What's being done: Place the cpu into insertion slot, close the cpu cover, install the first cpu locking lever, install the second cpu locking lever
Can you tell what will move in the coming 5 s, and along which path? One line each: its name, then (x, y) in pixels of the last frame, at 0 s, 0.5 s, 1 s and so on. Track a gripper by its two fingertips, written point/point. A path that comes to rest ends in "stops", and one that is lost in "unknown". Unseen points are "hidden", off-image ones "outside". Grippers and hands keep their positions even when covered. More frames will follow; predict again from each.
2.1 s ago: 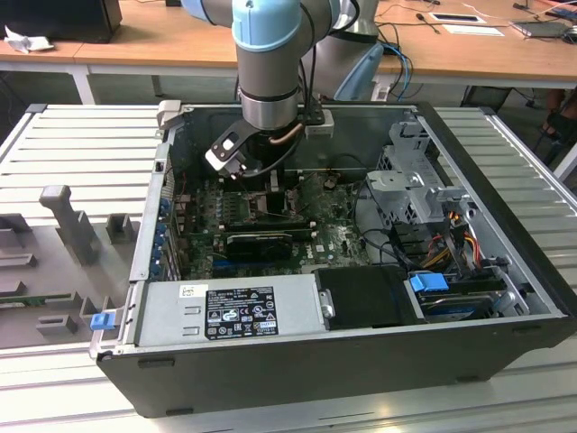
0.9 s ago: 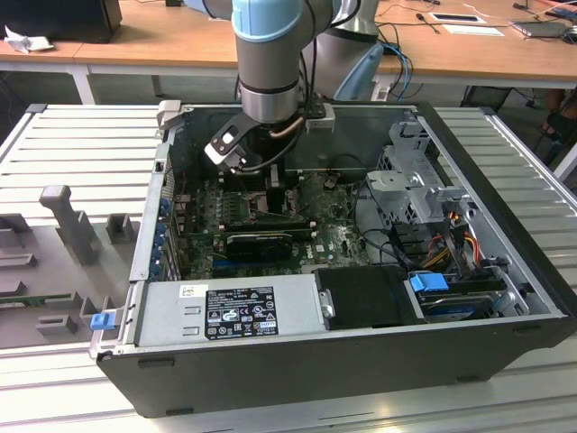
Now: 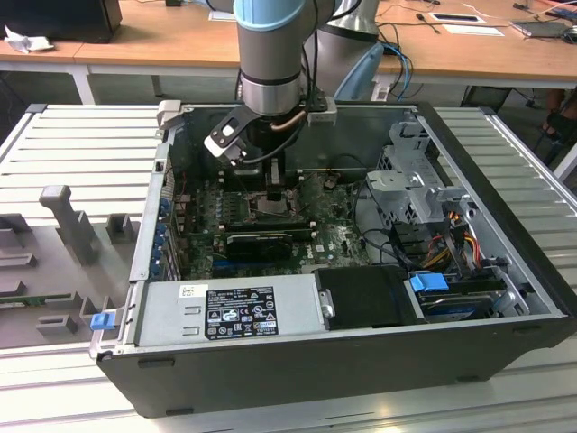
gripper: (275, 201)/(275, 201) (275, 200)/(275, 199) (277, 200)/(277, 200) (278, 200)/(278, 199) (278, 199)/(278, 198) (278, 198)/(278, 197) (278, 196)/(278, 196) (280, 195)/(280, 195) (280, 194)/(280, 194) (281, 189)/(281, 189) (282, 186)/(282, 185)

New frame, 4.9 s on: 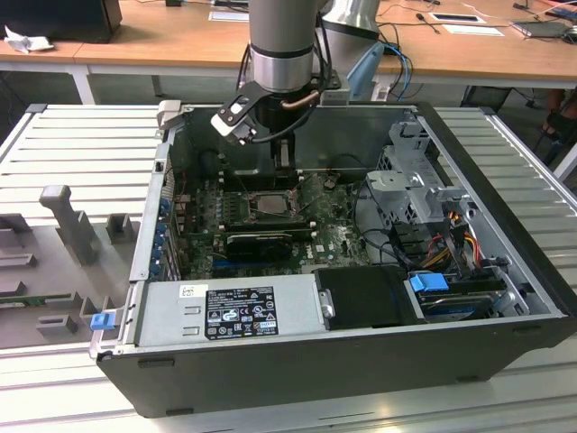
gripper: (282, 187)/(282, 187) (282, 183)/(282, 183) (283, 181)/(283, 181) (285, 177)/(285, 177) (289, 177)/(289, 177) (294, 177)/(294, 177) (299, 177)/(299, 177) (302, 177)/(302, 177) (306, 177)/(306, 176) (311, 177)/(311, 176) (315, 177)/(315, 176)

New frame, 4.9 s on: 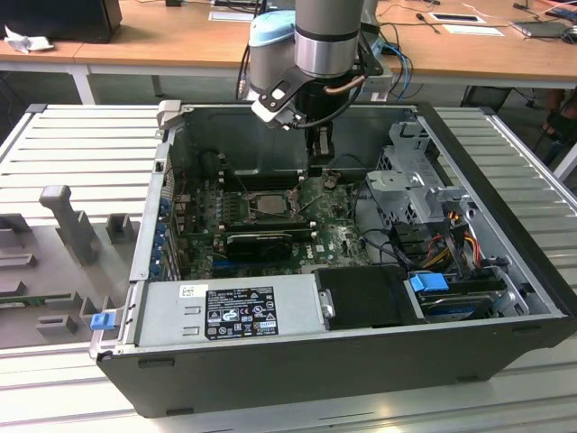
gripper: (314, 177)/(314, 176) (317, 177)/(317, 176) (322, 176)/(322, 176) (325, 176)/(325, 176) (329, 176)/(329, 176) (333, 176)/(333, 176) (337, 178)/(337, 177) (337, 182)/(337, 182) (336, 188)/(336, 187) (334, 188)/(334, 188) (331, 188)/(331, 188)

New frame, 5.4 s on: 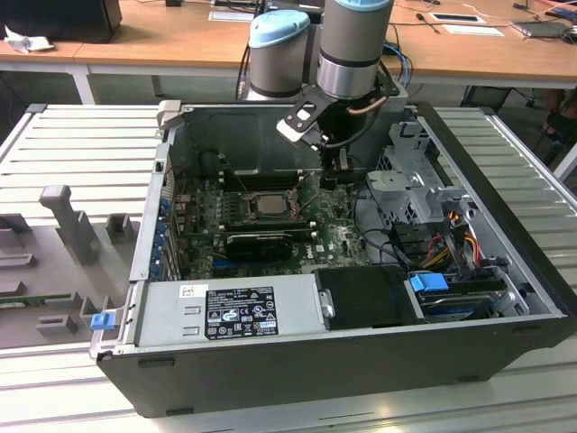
metal CPU socket cover: (306, 192) (304, 191) (302, 191) (301, 190) (299, 190) (296, 189) (296, 189) (295, 189) (295, 189) (294, 189) (290, 192)
gripper: (328, 188)/(328, 188) (323, 188)/(323, 188) (321, 189)/(321, 188) (318, 189)/(318, 188) (315, 189)/(315, 188) (312, 189)/(312, 189) (311, 189)/(311, 189) (310, 189)/(309, 189) stops

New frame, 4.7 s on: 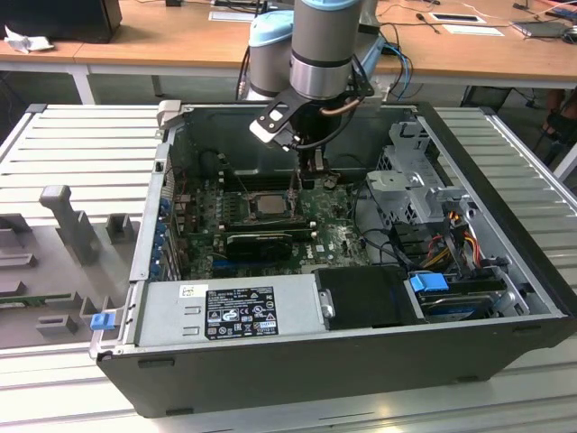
metal CPU socket cover: (294, 189) (287, 194) (280, 199) (274, 204) stops
gripper: (306, 189)/(306, 189) (305, 189)/(304, 189) (302, 189)/(301, 189) (299, 193)/(299, 193) (289, 195)/(289, 195) (277, 196)/(277, 195) (273, 196)/(273, 195) stops

